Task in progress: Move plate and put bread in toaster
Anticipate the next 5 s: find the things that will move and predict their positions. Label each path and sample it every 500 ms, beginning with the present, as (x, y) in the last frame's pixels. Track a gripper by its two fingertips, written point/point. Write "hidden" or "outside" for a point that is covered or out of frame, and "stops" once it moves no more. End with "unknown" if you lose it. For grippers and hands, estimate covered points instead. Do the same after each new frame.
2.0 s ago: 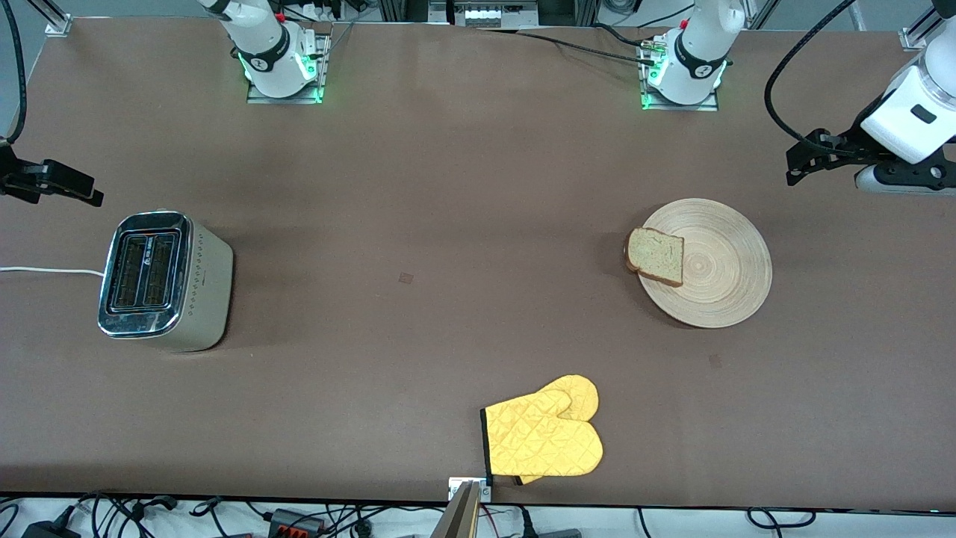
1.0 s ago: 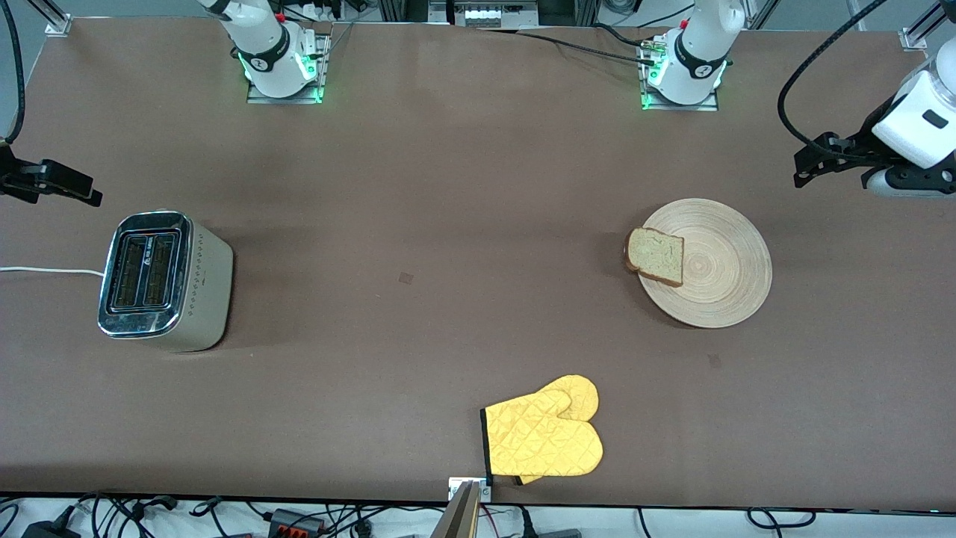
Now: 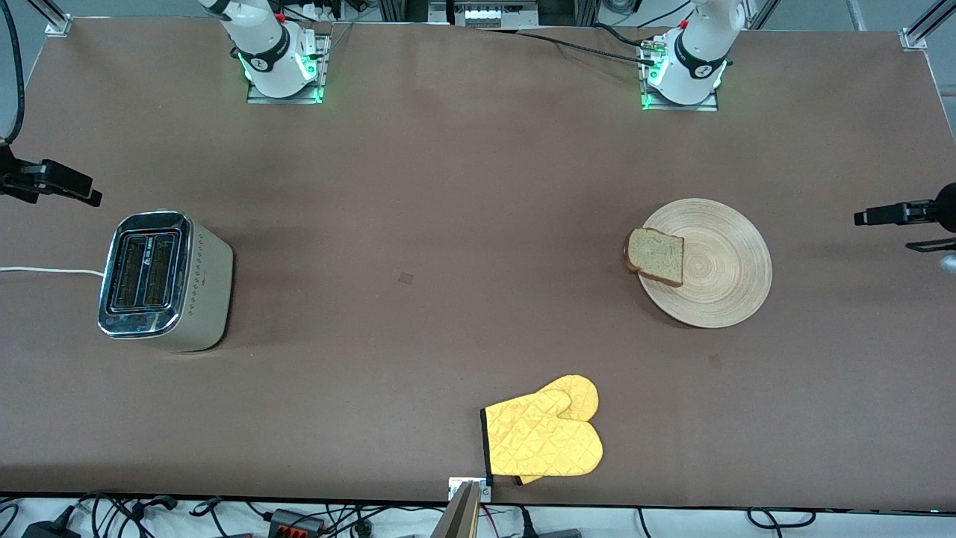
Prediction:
round wooden plate: (704, 263) (704, 263) (704, 263) (704, 263) (704, 263) (706, 266) (676, 250) (624, 245) (513, 251) (463, 246) (456, 245)
slice of bread: (656, 256) (656, 256) (656, 256) (656, 256) (656, 256) (660, 272) (627, 249) (573, 241) (465, 253) (416, 250) (411, 248)
robot's left gripper: (856, 219)/(901, 216) (835, 246)/(850, 251) (791, 265)/(791, 274) (765, 266)/(761, 273) (752, 263)/(751, 265) (755, 266)/(755, 267) (750, 258)/(750, 260) (676, 260)/(675, 262) (561, 258)/(562, 259) (506, 247)/(508, 248) (517, 254)/(527, 261)

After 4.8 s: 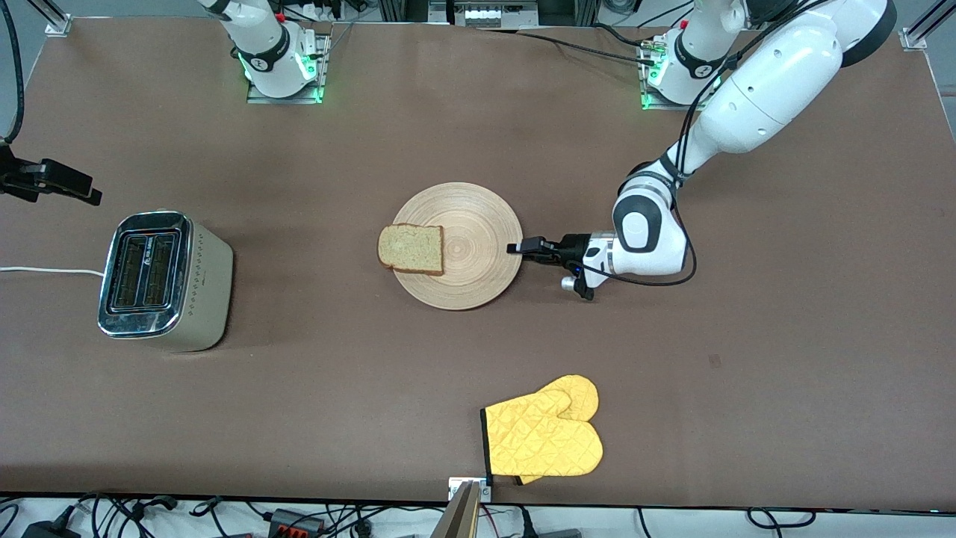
robot's left gripper: (508, 250)/(514, 254) (545, 249)/(555, 261) (631, 240)/(646, 259) (709, 226)/(743, 247) (705, 213)/(754, 224) (728, 225)/(789, 223) (789, 204)/(848, 201) (794, 184)/(853, 181) stops
robot's right gripper: (39, 197)/(96, 199) (39, 197)/(97, 199) (93, 191)/(142, 188) (171, 220)/(213, 216) (270, 231)/(306, 232) (335, 254)/(367, 253) (356, 272)/(381, 266) (377, 268)/(402, 258) (380, 262)/(404, 251) stops

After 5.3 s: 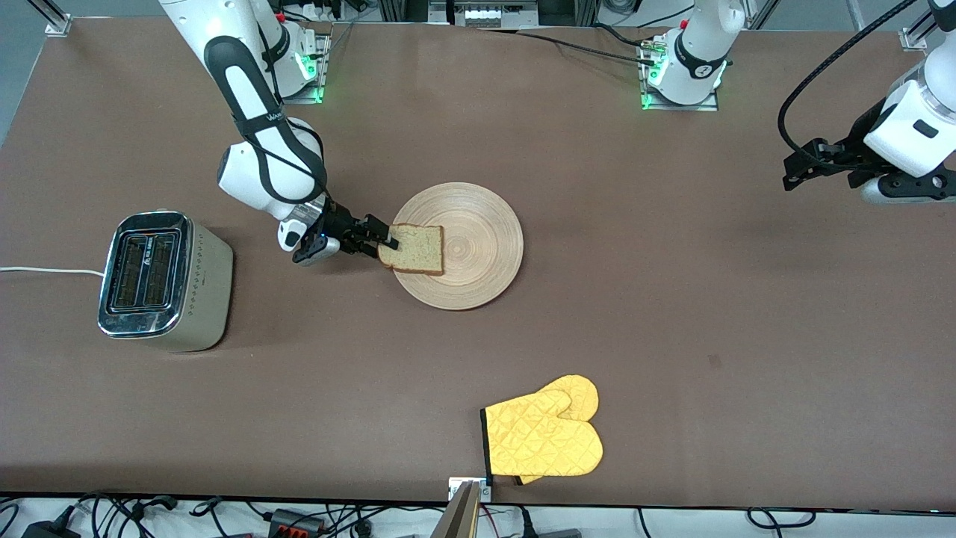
slice of bread: (411, 248) (411, 248) (405, 254) (344, 248) (280, 241) (169, 206) (108, 211) (114, 244) (120, 257) (131, 269) (142, 273)
robot's right gripper: (379, 254)/(397, 245) (385, 252)/(394, 247) (383, 254)/(386, 252) (348, 270)/(350, 269) (265, 251)/(267, 250) (142, 193)/(146, 192) (76, 220)/(82, 219) (87, 253)/(93, 252) (98, 262)/(103, 261) (106, 276)/(111, 275) (110, 281)/(118, 279)

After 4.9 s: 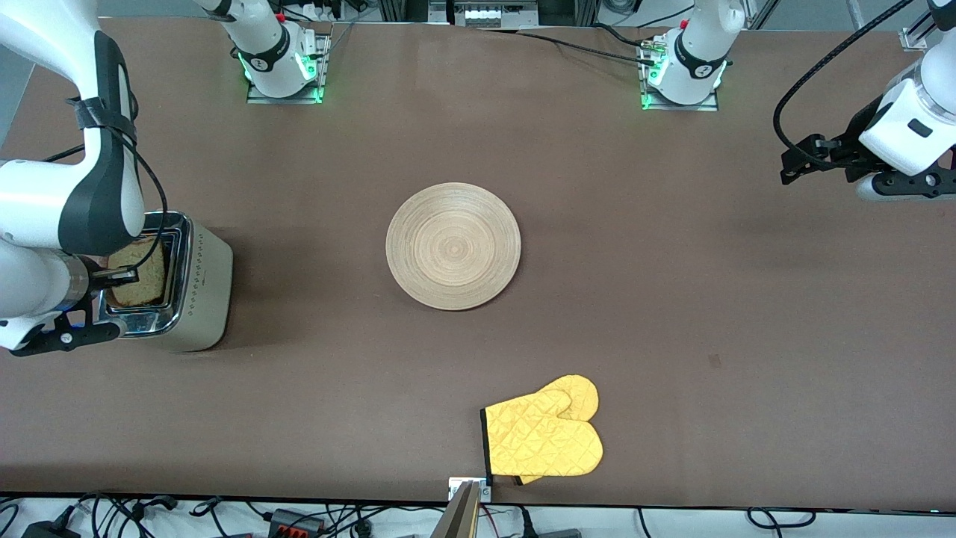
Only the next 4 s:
slice of bread: (136, 273) (153, 273) stops
robot's right gripper: (111, 280)/(117, 280) (109, 279)/(142, 274) (54, 225)/(113, 219) (71, 222)/(130, 217) (85, 224)/(141, 220) (81, 224)/(135, 221) (60, 210)/(116, 215) (39, 184)/(100, 191) (42, 184)/(106, 185)

